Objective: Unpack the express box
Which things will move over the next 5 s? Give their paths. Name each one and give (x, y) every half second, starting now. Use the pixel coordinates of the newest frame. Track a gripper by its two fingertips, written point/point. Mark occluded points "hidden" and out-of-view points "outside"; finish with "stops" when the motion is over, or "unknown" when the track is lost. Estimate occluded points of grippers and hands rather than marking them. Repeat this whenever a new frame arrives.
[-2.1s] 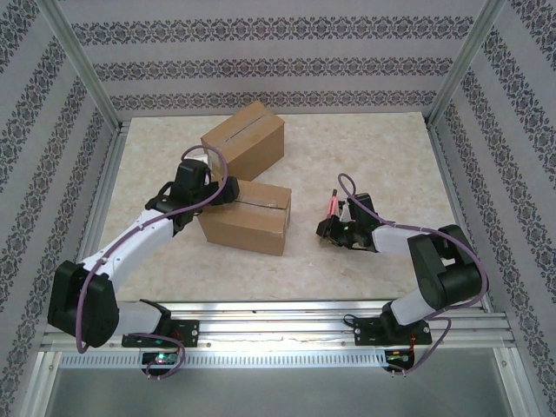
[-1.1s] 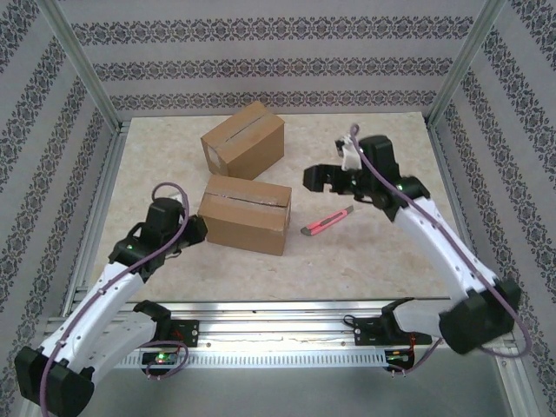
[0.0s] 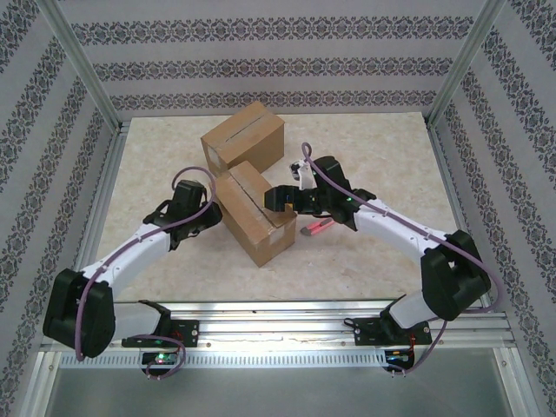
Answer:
cardboard box with slit tape: (255, 214) (255, 214) (255, 214) (255, 213) (257, 209) (257, 207) (257, 204) (259, 198) (259, 192) (250, 198) (250, 202)
plush doll with striped shirt: hidden hidden hidden hidden hidden hidden hidden (261, 189) (261, 187) (252, 193) (252, 198)
robot's left gripper: (209, 215)/(216, 212) (192, 217)/(218, 205) (209, 206)/(232, 193) (209, 207)/(233, 195) (209, 208)/(232, 196) (208, 208)/(231, 196) (205, 209)/(229, 197) (201, 202)/(227, 193) (196, 193)/(224, 189) (209, 186)/(243, 193) (209, 187)/(242, 200)
robot's right gripper: (264, 200)/(284, 203) (268, 202)/(291, 203) (257, 194)/(284, 183) (251, 200)/(277, 185) (255, 192)/(282, 176) (263, 174)/(281, 162) (266, 176)/(271, 170) (272, 172)/(273, 172) (270, 182)/(270, 183) (261, 187)/(261, 188) (272, 196)/(273, 196)

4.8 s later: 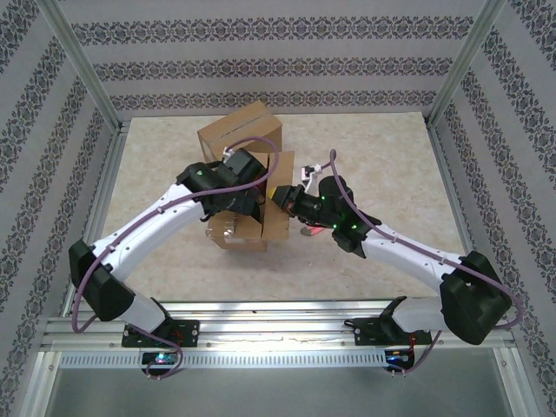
cardboard box with slit tape: (249, 202) (251, 204) (252, 206) (252, 210) (251, 213) (251, 215) (251, 218) stops
plush doll with striped shirt: (252, 198) hidden hidden hidden (249, 208) (248, 211) (247, 215) stops
robot's left gripper: (209, 187)/(243, 199) (210, 189)/(242, 203) (217, 195)/(234, 204) (224, 198)/(224, 199) (223, 200)/(223, 201) (200, 205)/(226, 211) (211, 166)/(246, 181) (248, 172)/(271, 194) (245, 178)/(262, 199) (241, 175)/(255, 197) (243, 178)/(244, 180)
robot's right gripper: (269, 193)/(269, 193) (272, 196)/(273, 197) (273, 198)/(273, 198) (275, 200)/(275, 200) (277, 204)/(277, 204) (277, 200)/(278, 201) (271, 200)/(272, 201) stops

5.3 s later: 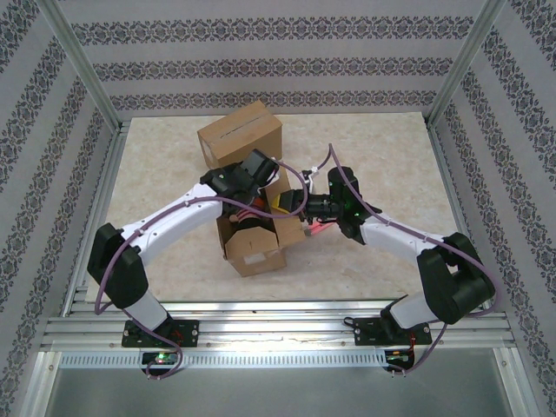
cardboard box with slit tape: (255, 222) (257, 219) (257, 208) (257, 211) (258, 214) (256, 214) (250, 208) (248, 211) (246, 214) (249, 215) (262, 226)
plush doll with striped shirt: (249, 217) (251, 215) (255, 202) (253, 209) (254, 212) hidden hidden hidden (249, 214) (251, 215) (252, 220)
robot's left gripper: (240, 178)/(240, 178) (236, 176)/(236, 176) (236, 168)/(236, 169) (235, 176)/(235, 177) (236, 178)/(236, 178) (236, 178)/(237, 179) (230, 174)/(230, 174) (231, 177)/(231, 177) (232, 178)/(232, 178) (231, 180)/(232, 180) (232, 184)/(232, 184)
robot's right gripper: (273, 204)/(274, 206) (292, 196)/(304, 195) (307, 220)/(307, 220) (267, 232)/(267, 232) (259, 222)/(259, 222) (258, 212)/(258, 212) (241, 218)/(251, 204) (243, 230)/(255, 213) (241, 228)/(256, 210) (249, 222)/(250, 221) (249, 222)/(250, 221)

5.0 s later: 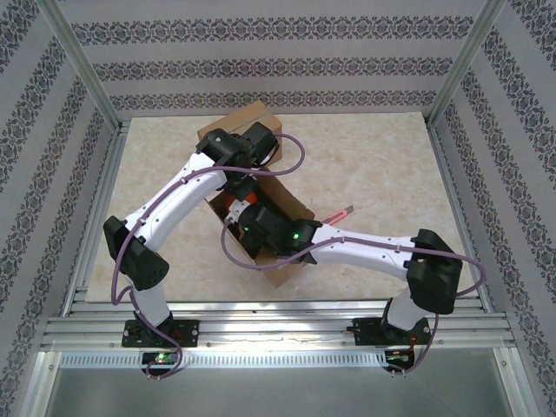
cardboard box with slit tape: (262, 226) (269, 235) (263, 227) (256, 219) (249, 211) (260, 199) (274, 181) (295, 161) (308, 145) stops
plush doll with striped shirt: (252, 220) (258, 223) (286, 205) (313, 187) (341, 169) (389, 188) (393, 218) (392, 226) stops
robot's left gripper: (232, 184)/(232, 184) (236, 194)/(237, 195) (228, 197)/(229, 198) (213, 196)/(213, 196) (205, 198)/(206, 198) (216, 197)/(216, 197) (230, 185)/(231, 185) (254, 166)/(254, 166) (273, 147)/(275, 145) (268, 155)/(286, 138) (254, 135)/(278, 125)
robot's right gripper: (249, 222)/(250, 221) (257, 222)/(258, 221) (254, 223)/(256, 222) (267, 205)/(269, 204) (338, 175)/(340, 174) (393, 187)/(394, 187) (394, 215)/(396, 215) (388, 218)/(400, 225) (382, 210)/(409, 226) (385, 210)/(412, 227) (386, 210)/(414, 227)

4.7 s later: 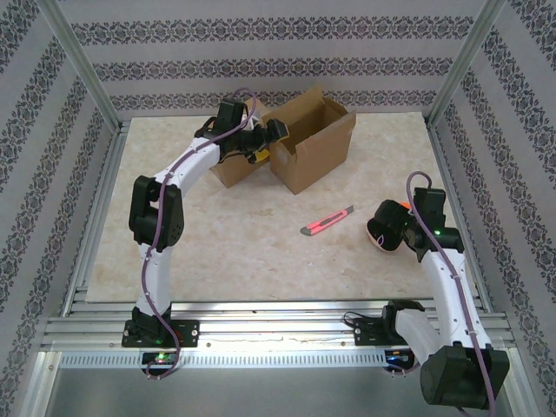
taped cardboard box: (236, 142) (236, 142) (236, 142) (236, 142) (235, 143) (230, 154) (224, 179) (227, 199) (232, 215) stops
robot's left gripper: (268, 152)/(286, 136) (237, 122)/(266, 116) (211, 107)/(238, 107) (212, 116)/(239, 116) (213, 118)/(239, 118) (202, 130)/(227, 132) (186, 167)/(213, 163) (198, 195)/(224, 185) (206, 214)/(229, 201) (204, 216)/(227, 202) (211, 235)/(233, 220)
robot's right gripper: (385, 212)/(413, 229) (383, 210)/(411, 227) (377, 206)/(403, 222) (375, 209)/(400, 224) (374, 210)/(398, 224) (371, 211)/(394, 224) (361, 211)/(382, 223) (309, 223)/(333, 225) (261, 205)/(285, 206) (239, 193)/(262, 197) (225, 184)/(246, 188)

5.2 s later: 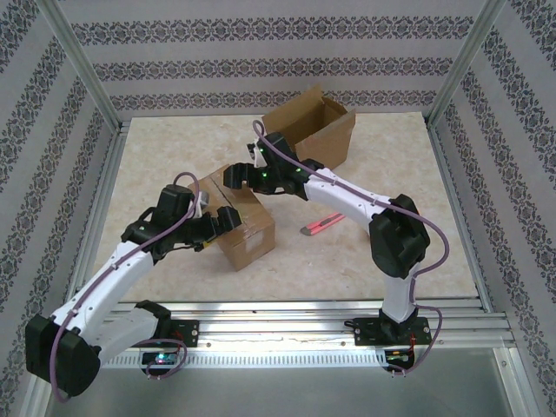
taped cardboard box: (233, 217) (239, 214) (239, 214) (239, 214) (240, 213) (242, 212) (245, 207) (249, 200) stops
pink utility knife: (328, 221) (328, 221) (328, 221) (328, 221) (328, 221) (328, 221) (328, 221) (330, 223) (332, 221) (330, 208) (317, 201)
robot's left gripper: (219, 236)/(241, 223) (224, 234)/(247, 221) (219, 225)/(243, 213) (198, 212)/(227, 204) (201, 222)/(228, 212) (215, 222)/(238, 210) (218, 216)/(242, 205) (225, 207)/(248, 197) (224, 202)/(248, 194) (232, 192)/(256, 188) (273, 189)/(296, 187)
robot's right gripper: (225, 181)/(246, 186) (232, 176)/(256, 178) (278, 170)/(307, 172) (313, 209)/(338, 217) (309, 221)/(332, 234) (308, 222)/(329, 236) (310, 224)/(328, 235) (316, 228)/(328, 235) (319, 230)/(327, 235) (320, 215)/(328, 218) (316, 208)/(324, 208)

